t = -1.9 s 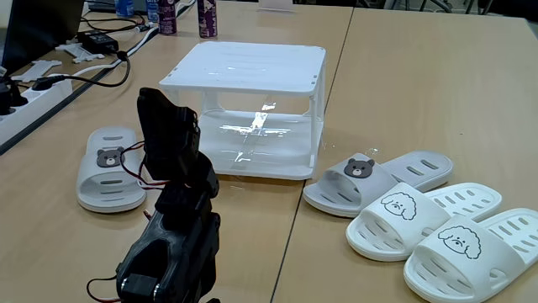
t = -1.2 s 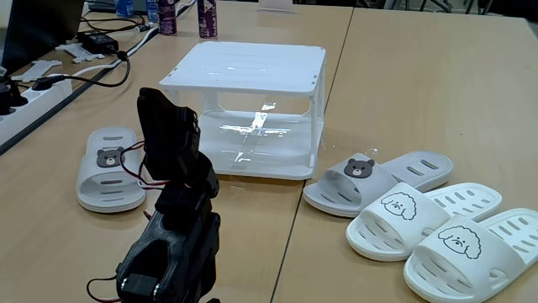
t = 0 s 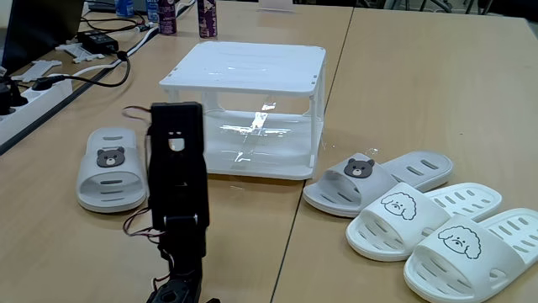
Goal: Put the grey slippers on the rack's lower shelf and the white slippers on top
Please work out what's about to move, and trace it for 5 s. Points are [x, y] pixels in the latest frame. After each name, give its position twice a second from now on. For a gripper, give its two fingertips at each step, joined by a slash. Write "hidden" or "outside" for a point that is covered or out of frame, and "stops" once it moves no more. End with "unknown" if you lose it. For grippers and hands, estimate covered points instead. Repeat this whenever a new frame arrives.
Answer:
grey bear slipper: [111, 170] [111, 170] [111, 170] [111, 169] [111, 167] [109, 163] [144, 156] [179, 151] [192, 145] [203, 138] [214, 130]
gripper: [192, 155]/[192, 155] [99, 163]/[98, 176] [122, 161]/[121, 175] [116, 161]/[114, 179] [108, 147]/[107, 165] [103, 140]/[103, 140] [144, 114]/[144, 114] [189, 136]/[189, 136] [203, 110]/[203, 110] [206, 106]/[206, 106] [224, 99]/[224, 99]

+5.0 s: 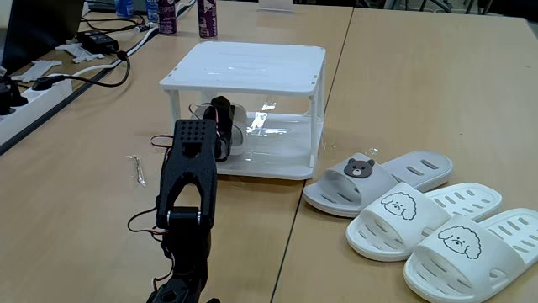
grey bear slipper: [377, 183] [377, 183] [377, 183] [377, 183] [377, 183] [377, 183] [377, 183] [377, 183] [378, 182] [378, 175] [363, 152]
gripper: [224, 99]/[224, 99] [210, 113]/[207, 131] [210, 115]/[205, 138] [205, 118]/[201, 143] [237, 154]/[237, 154] [294, 162]/[294, 162] [342, 157]/[337, 174] [358, 156]/[354, 173] [376, 156]/[372, 170] [378, 147]/[378, 147] [357, 118]/[356, 118]

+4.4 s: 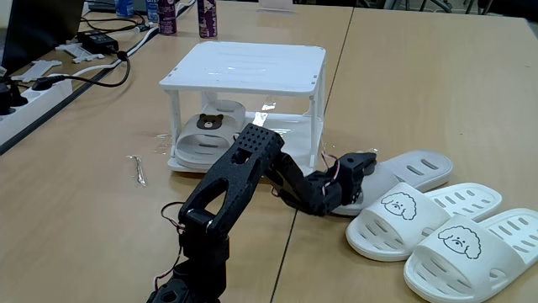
grey bear slipper: [379, 181] [372, 149] [330, 162] [285, 174] [236, 164] [249, 144] [266, 130] [276, 130] [274, 138] [272, 142] [272, 142]
gripper: [377, 155]/[377, 155] [365, 117]/[364, 118] [323, 140]/[323, 141] [278, 147]/[278, 147] [228, 137]/[228, 138] [240, 109]/[240, 109] [264, 103]/[264, 103] [271, 101]/[271, 102] [278, 104]/[273, 123] [272, 118]/[266, 139] [272, 103]/[270, 110]

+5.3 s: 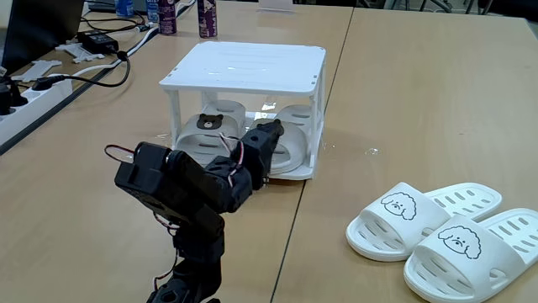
white dog slipper: [421, 220] [421, 220] [421, 220] [421, 220] [425, 218] [436, 181] [437, 93] [354, 15] [199, 4] [203, 18] [208, 32]
gripper: [280, 128]/[280, 128] [315, 193]/[315, 193] [377, 196]/[374, 207] [387, 194]/[381, 213] [419, 189]/[413, 207] [435, 177]/[435, 177] [451, 58]/[451, 59] outside outside outside [225, 9]/[225, 9]

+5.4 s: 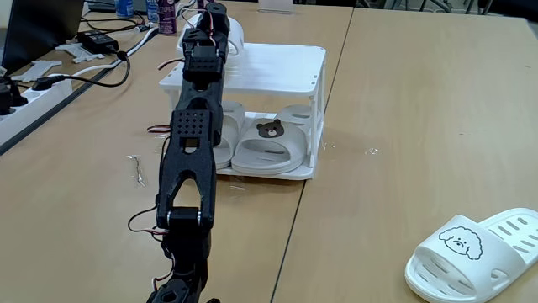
white dog slipper: [212, 43] [212, 55] stops
white dog slipper: [480, 255] [480, 255] [480, 255] [480, 255] [480, 255] [480, 255] [480, 255] [480, 255] [480, 255] [488, 252] [499, 194]
gripper: [219, 7]/[216, 29] [220, 24]/[215, 50] [217, 24]/[212, 51] [239, 4]/[235, 25] [250, 88]/[250, 88] [307, 187]/[307, 187] [397, 247]/[395, 250] [435, 245]/[430, 256] [468, 249]/[458, 269] [487, 228]/[480, 247] [499, 181]/[499, 182]

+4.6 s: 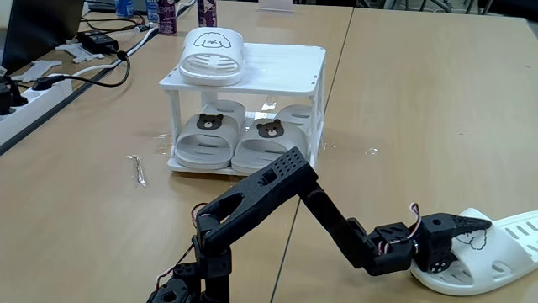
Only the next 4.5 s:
white dog slipper: [490, 251] [501, 180] [467, 63] [301, 6] [279, 25] [274, 42] [275, 48] [276, 54] [277, 59] [277, 59]
gripper: [493, 225]/[487, 241] [505, 152]/[505, 153] [463, 24]/[462, 25] outside outside [278, 15]/[278, 16] [279, 20]/[275, 37] [285, 34]/[280, 54] [281, 33]/[276, 54] [274, 37]/[269, 57]

